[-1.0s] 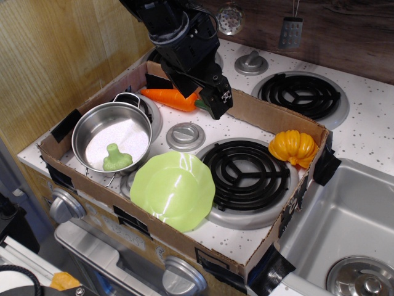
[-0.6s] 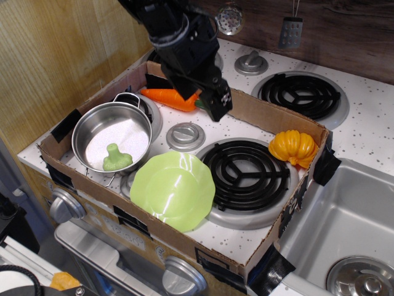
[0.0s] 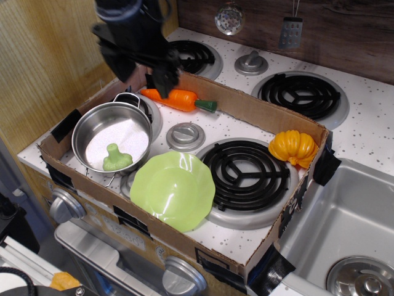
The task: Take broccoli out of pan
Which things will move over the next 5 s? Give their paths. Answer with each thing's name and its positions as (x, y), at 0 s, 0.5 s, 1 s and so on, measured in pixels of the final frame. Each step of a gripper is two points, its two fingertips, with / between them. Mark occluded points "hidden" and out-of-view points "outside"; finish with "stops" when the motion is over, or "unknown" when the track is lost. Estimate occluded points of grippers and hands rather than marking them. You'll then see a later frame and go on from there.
green toy broccoli: (116, 159) (116, 159) (116, 159) (116, 159) (116, 159) (102, 157) (98, 155) (124, 117) (197, 117) (213, 139) (221, 175)
black robot gripper: (123, 81)/(164, 97) (98, 100)/(145, 109) (92, 129)/(139, 137) (92, 141)/(139, 150) (88, 151)/(132, 161) (86, 152)/(117, 159) (94, 144)/(109, 150) (122, 105)/(139, 112) (194, 104)/(213, 112) (207, 125)/(228, 128) (213, 155)/(241, 158)

